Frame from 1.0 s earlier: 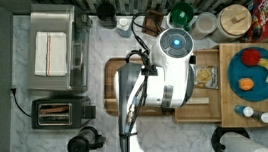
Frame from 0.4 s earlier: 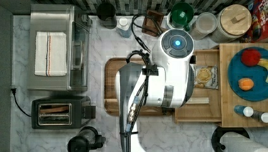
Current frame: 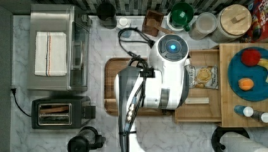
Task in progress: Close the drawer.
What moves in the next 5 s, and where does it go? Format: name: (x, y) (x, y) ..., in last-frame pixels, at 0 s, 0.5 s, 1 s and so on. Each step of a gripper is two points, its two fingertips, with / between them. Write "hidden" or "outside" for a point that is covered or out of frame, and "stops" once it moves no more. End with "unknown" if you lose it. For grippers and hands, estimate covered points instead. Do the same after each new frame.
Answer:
wooden drawer with black handle: (197, 86) (197, 86) (197, 86) (197, 86) (197, 86) (197, 86) (201, 86) (211, 86) (225, 86) (239, 85) (242, 85)
bag of potato chips: (199, 77) (199, 77) (199, 77) (199, 77) (199, 77) (200, 77) (202, 77) (212, 77) hidden hidden hidden
pale rectangular bar: (197, 101) (197, 101) (197, 101) (197, 101) (197, 101) (197, 101) (200, 101) (210, 100) hidden hidden hidden
gripper: (160, 78)/(146, 73) (153, 75)/(136, 74) (140, 76)/(136, 76) (144, 76)/(140, 76) (147, 83)/(144, 83) (152, 89)/(149, 89) (165, 87)/(162, 88) (176, 83)/(173, 84) (189, 77)/(186, 78) (205, 77)/(202, 77) (206, 76)/(203, 77)

